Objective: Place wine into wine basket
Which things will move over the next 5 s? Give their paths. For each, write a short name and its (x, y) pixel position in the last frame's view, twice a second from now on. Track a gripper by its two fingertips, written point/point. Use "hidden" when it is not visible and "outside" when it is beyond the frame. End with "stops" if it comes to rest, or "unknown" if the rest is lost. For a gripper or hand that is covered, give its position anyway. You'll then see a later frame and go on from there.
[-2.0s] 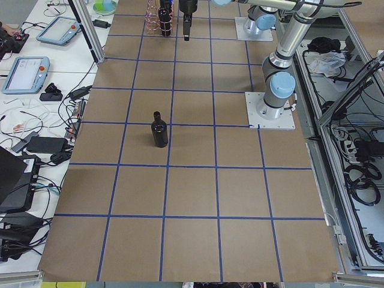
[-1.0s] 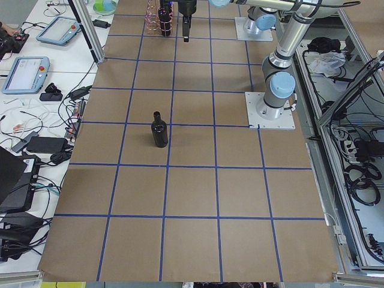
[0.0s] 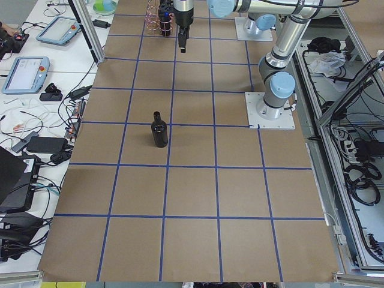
dark wine bottle: (160, 131) (160, 131) (160, 131) (160, 131) (160, 131) (159, 131) (159, 130) (159, 130) (159, 115) (159, 93) (165, 72)
robot's left gripper: (184, 52)/(186, 39) (176, 78)/(180, 63) (164, 107)/(168, 91) (154, 120)/(158, 104) (154, 125)/(157, 109) (158, 126)/(160, 112) (159, 127)/(160, 114) (160, 124)/(160, 118) (158, 115)/(159, 109) (158, 82)/(159, 77) (169, 55)/(170, 51)

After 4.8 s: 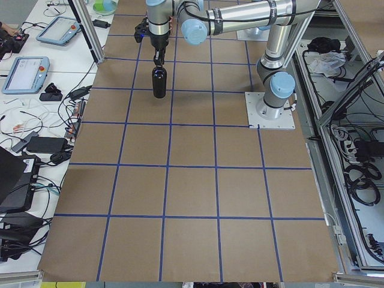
dark wine bottle: (159, 80) (174, 62) (188, 56) (196, 59) (198, 61) (200, 62) stops
robot's left gripper: (163, 64)/(164, 60) (178, 47)/(179, 43) (192, 46)/(193, 42) (198, 50)/(199, 46) (200, 52)/(200, 48) (200, 52)/(201, 49) (200, 53)/(201, 48) (195, 45)/(198, 34) (180, 44)/(182, 33) (176, 53)/(177, 42) (176, 54)/(177, 42)
robot's right gripper: outside outside outside outside outside outside outside outside outside (193, 3)/outside (195, 28)/(196, 19)

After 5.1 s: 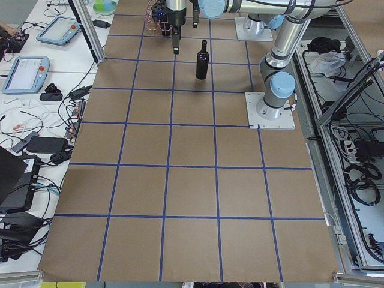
dark wine bottle: (202, 62) (202, 62) (202, 62) (202, 62) (202, 61) (197, 49) (192, 38) (188, 24) (186, 14) hidden hidden
robot's left gripper: (176, 54)/(177, 43) (177, 53)/(178, 42) (178, 55)/(179, 44) (179, 56)/(180, 45) (179, 56)/(180, 45) (179, 56)/(180, 45) (180, 57)/(181, 45) (180, 57)/(181, 45) (181, 55)/(181, 44) (183, 46)/(184, 33) (184, 44)/(185, 32)
robot's right gripper: (196, 32)/(196, 22) (199, 43)/(200, 33) (202, 48)/(202, 38) (203, 50)/(203, 42) (204, 50)/(204, 46) (202, 47)/(202, 43) (194, 27)/(195, 24) (187, 1)/outside outside outside outside

